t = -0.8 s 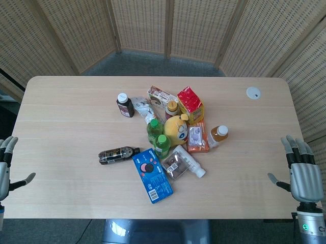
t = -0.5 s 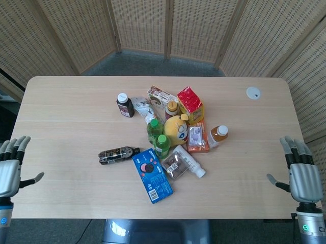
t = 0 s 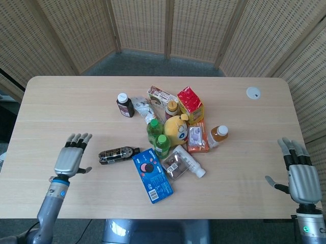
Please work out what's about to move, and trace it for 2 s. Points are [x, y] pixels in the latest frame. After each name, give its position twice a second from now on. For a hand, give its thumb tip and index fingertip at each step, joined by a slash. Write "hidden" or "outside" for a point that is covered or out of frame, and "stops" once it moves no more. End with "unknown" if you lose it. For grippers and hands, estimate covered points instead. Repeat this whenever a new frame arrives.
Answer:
dark drink bottle with black cap: [118, 155] [118, 155] [119, 154] [117, 142] [115, 133]
left robot hand: [91, 168]/[91, 135] [117, 168]/[120, 137] [119, 163]/[121, 142] [116, 153]/[116, 130] [113, 145]/[113, 121]

